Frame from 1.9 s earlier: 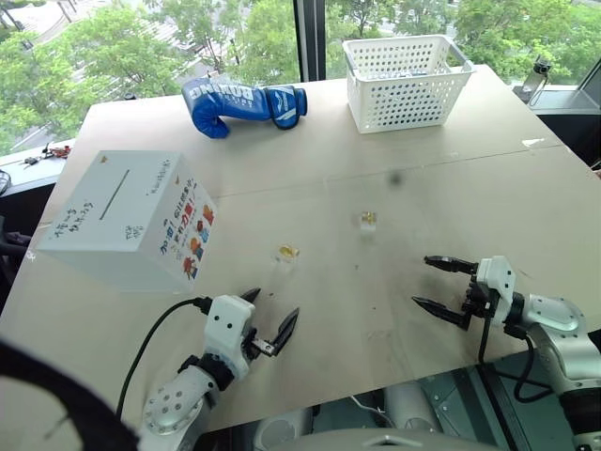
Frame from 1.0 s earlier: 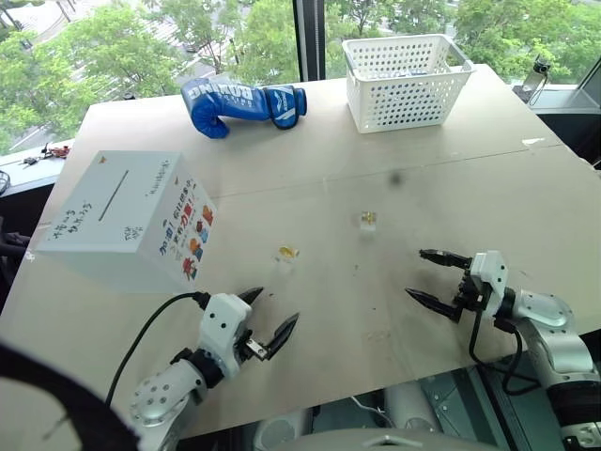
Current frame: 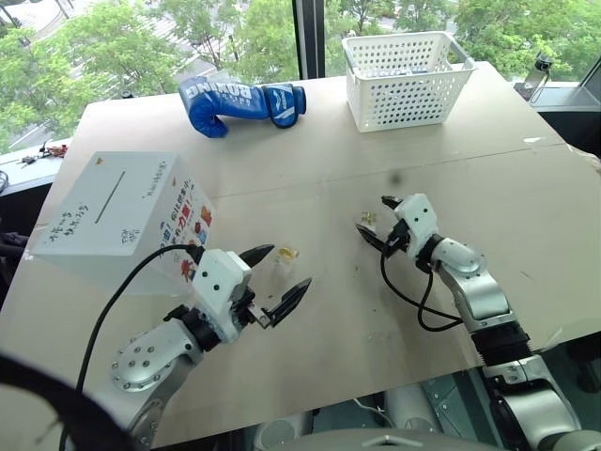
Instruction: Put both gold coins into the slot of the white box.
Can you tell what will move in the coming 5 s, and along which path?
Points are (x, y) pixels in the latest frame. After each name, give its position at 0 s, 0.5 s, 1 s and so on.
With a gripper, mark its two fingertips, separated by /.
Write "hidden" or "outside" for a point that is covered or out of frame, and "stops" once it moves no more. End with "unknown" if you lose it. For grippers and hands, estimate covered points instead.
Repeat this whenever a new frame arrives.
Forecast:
gold coin: (368, 217) (368, 217) (360, 200) (347, 198) (333, 196) (339, 198) (335, 195) (238, 132) hidden (104, 193) (95, 192)
left gripper: (274, 245)/(312, 278) (273, 249)/(311, 279) (282, 223)/(320, 241) (301, 210)/(326, 219) (321, 196)/(332, 197) (334, 196)/(338, 197) (331, 190)/(333, 192) (234, 126)/(239, 129) (117, 117)/(123, 120) (103, 190)/(108, 192) (95, 189)/(100, 191)
right gripper: (381, 198)/(355, 224) (370, 210)/(366, 215) (362, 195)/(359, 200) (350, 194)/(347, 198) (338, 192)/(335, 196) (343, 194)/(340, 198) (334, 207)/(332, 215) (344, 155)/(339, 184) (312, 149)/(313, 188) (299, 146)/(300, 188) (301, 149)/(303, 191)

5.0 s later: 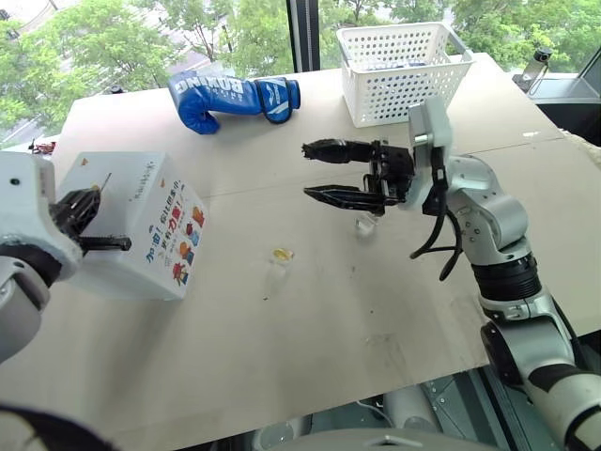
gold coin: (282, 255) (282, 255) (282, 255) (279, 252) (275, 252) (274, 251) (251, 226) (253, 223) (230, 203) hidden hidden
left gripper: (95, 189)/(100, 191) (90, 196)/(95, 198) (113, 168)/(163, 178) (172, 264)/(218, 284) (183, 300)/(227, 319) (187, 287)/(231, 303) (223, 230)/(240, 236) (245, 214)/(251, 217) (224, 192)/(228, 194) (77, 152)/(81, 156) (65, 186)/(69, 190)
right gripper: (301, 149)/(303, 191) (300, 152)/(304, 195) (299, 189)/(297, 225) (287, 221)/(280, 250) (280, 239)/(275, 257) (271, 246)/(271, 252) (258, 220)/(255, 228) (258, 219)/(255, 227) (273, 207)/(270, 230) (261, 157)/(260, 204) (256, 153)/(258, 204)

